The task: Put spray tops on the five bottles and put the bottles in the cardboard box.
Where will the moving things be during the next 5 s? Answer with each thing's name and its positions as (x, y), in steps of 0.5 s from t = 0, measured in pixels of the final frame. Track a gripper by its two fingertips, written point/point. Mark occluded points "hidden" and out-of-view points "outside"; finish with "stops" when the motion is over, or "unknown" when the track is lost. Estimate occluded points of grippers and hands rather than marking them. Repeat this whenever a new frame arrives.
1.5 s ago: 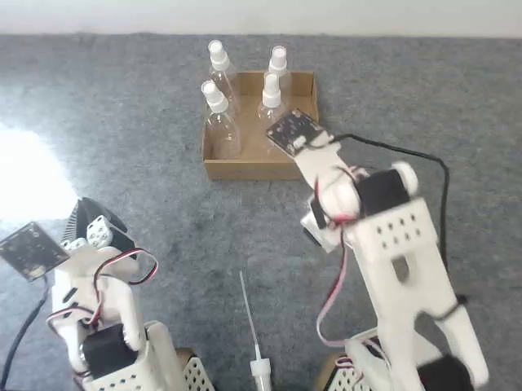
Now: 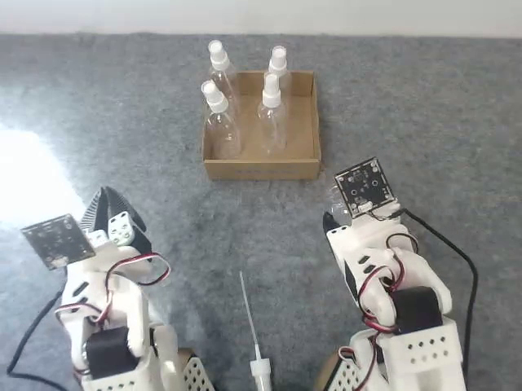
white spray top with dip tube: (258, 357) (258, 357) (258, 357) (258, 357) (258, 357) (236, 356) (225, 311) (199, 255) (176, 237) (163, 231) (163, 231)
clear plastic bottle: (344, 221) (352, 217) (360, 213) stops
left gripper: (102, 187)/(107, 187) (159, 209)/(166, 209) (217, 231)/(225, 231) (223, 255)/(239, 259) (231, 280)/(251, 285) (231, 289)/(239, 291) (204, 249)/(209, 250) (151, 221)/(155, 218) (111, 218)/(115, 214) (88, 221)/(95, 212) (84, 218)/(99, 206)
right gripper: (326, 213)/(365, 204) (336, 207)/(374, 200) (345, 201)/(383, 197) stops

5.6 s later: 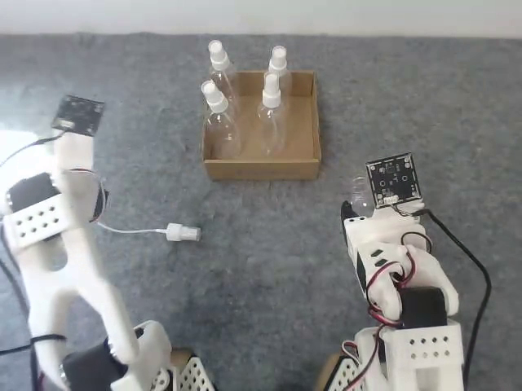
white spray top with dip tube: (163, 231) (163, 231) (163, 231) (163, 231) (163, 231) (163, 231) (164, 231) (162, 222) (147, 195) (146, 173) (156, 160)
clear plastic bottle: (360, 213) (360, 214) (360, 215) (360, 215) (360, 215) (360, 215) (360, 215) (360, 215) (358, 215) (352, 217) (348, 217)
left gripper: (83, 209)/(103, 207) (108, 214)/(121, 224) (133, 218)/(139, 240) (162, 222)/(161, 250) (177, 223)/(175, 254) (184, 224)/(184, 244) (186, 226)/(185, 240) (184, 216)/(184, 231) (166, 181)/(172, 195) (152, 151)/(165, 161) (155, 132)/(172, 139)
right gripper: (345, 201)/(383, 197) (345, 202)/(383, 197) (344, 203)/(383, 197) (344, 203)/(383, 197) (344, 203)/(383, 197) (344, 203)/(382, 197) (344, 203)/(382, 197) (344, 203)/(382, 197) (342, 203)/(380, 197) (334, 204)/(373, 197) (329, 204)/(369, 197)

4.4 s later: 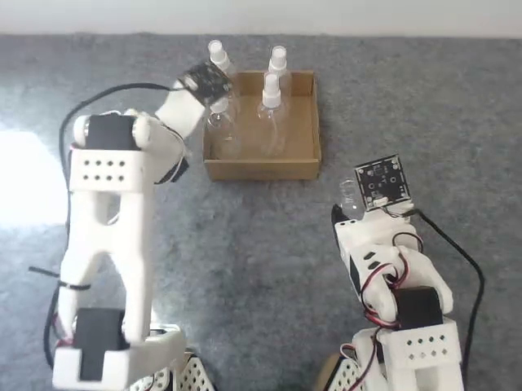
white spray top with dip tube: (144, 175) (154, 162) (164, 149) (189, 143) (201, 133) (228, 108) (255, 90) (264, 109) (273, 128) (295, 150) (310, 171)
clear plastic bottle: (352, 217) (349, 217) (346, 217) (338, 218) (322, 221) (314, 219) (308, 216) (308, 215) (308, 213) (316, 208) (319, 208)
left gripper: (152, 155)/(164, 165) (155, 136)/(171, 143) (158, 116)/(178, 121) (174, 107)/(198, 109) (180, 98)/(208, 97) (204, 75)/(233, 73) (230, 58)/(259, 55) (240, 77)/(268, 75) (251, 96)/(278, 95) (276, 122)/(301, 120) (297, 146)/(320, 148)
right gripper: (335, 204)/(374, 197) (330, 204)/(370, 197) (325, 204)/(365, 197) (315, 206)/(355, 197) (298, 211)/(337, 197) (289, 209)/(327, 193) (284, 205)/(321, 189) (283, 203)/(321, 187) (283, 201)/(321, 185) (292, 196)/(330, 181) (296, 196)/(334, 180)

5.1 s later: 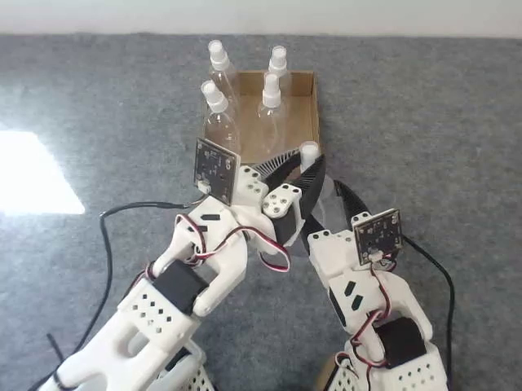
white spray top with dip tube: (312, 175) (312, 175) (313, 176) (314, 177) (315, 179) (319, 173) (324, 165) (311, 151) (277, 141) (246, 151) (242, 165)
clear plastic bottle: (319, 208) (319, 206) (319, 205) (320, 205) (321, 205) (324, 199) (328, 191) (311, 174) (273, 162) (239, 168) (228, 173)
left gripper: (301, 151)/(324, 154) (301, 151)/(324, 154) (300, 152)/(326, 158) (297, 155)/(332, 167) (294, 158)/(337, 176) (256, 166)/(302, 180) (208, 175)/(256, 182) (197, 182)/(245, 188) (203, 185)/(250, 192) stops
right gripper: (296, 196)/(334, 180) (296, 196)/(334, 180) (296, 195)/(335, 179) (297, 195)/(336, 179) (298, 194)/(337, 178) (300, 185)/(340, 170) (302, 174)/(344, 159) (285, 161)/(329, 143) (251, 152)/(295, 131) (220, 165)/(265, 143) (213, 176)/(258, 154)

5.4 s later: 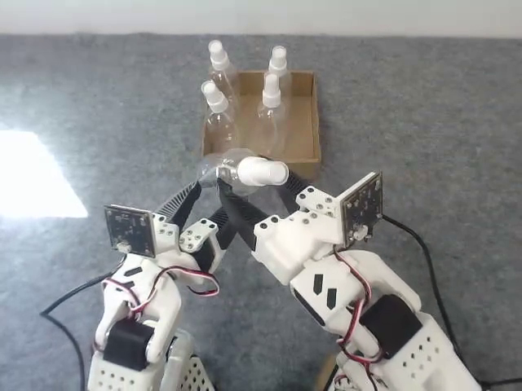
white spray top with dip tube: (250, 172) (295, 146) (304, 128) (304, 111) (304, 105) (302, 103) (300, 107) (300, 109) (298, 115) (300, 118) (305, 118)
clear plastic bottle: (229, 172) (277, 147) (292, 136) (300, 129) (300, 125) (298, 125) (297, 128) (297, 130) (295, 136) (296, 138) (301, 138)
left gripper: (200, 180)/(241, 192) (194, 183)/(241, 188) (168, 181)/(215, 179) (137, 179)/(183, 168) (120, 179)/(162, 165) (109, 179)/(149, 164) stops
right gripper: (218, 178)/(261, 156) (265, 148)/(310, 137) (277, 131)/(320, 122) (281, 116)/(321, 109) (284, 114)/(321, 108) (285, 114)/(320, 109) (283, 117)/(317, 113) (282, 119)/(316, 114) (282, 125)/(315, 120) (283, 128)/(315, 122) (288, 129)/(319, 123)

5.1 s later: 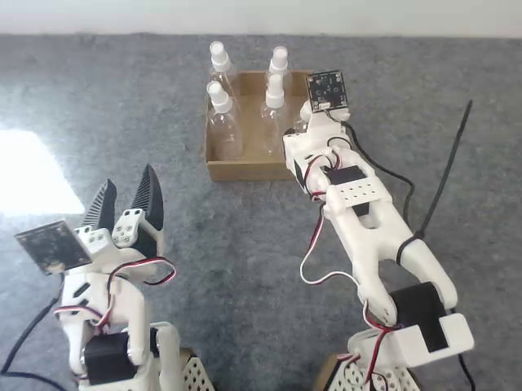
left gripper: (109, 179)/(149, 164) (109, 179)/(149, 164) (109, 179)/(149, 164) (109, 179)/(149, 164) (109, 179)/(149, 164) (109, 179)/(149, 164) (109, 179)/(149, 164) (126, 176)/(166, 165) stops
right gripper: (289, 129)/(320, 123) (290, 129)/(328, 123) (290, 152)/(338, 138) (291, 154)/(334, 142) (293, 156)/(326, 147) (294, 160)/(312, 155) (296, 158)/(306, 157) (302, 156)/(310, 156) (309, 152)/(317, 152) (317, 156)/(325, 156) (323, 168)/(331, 168)

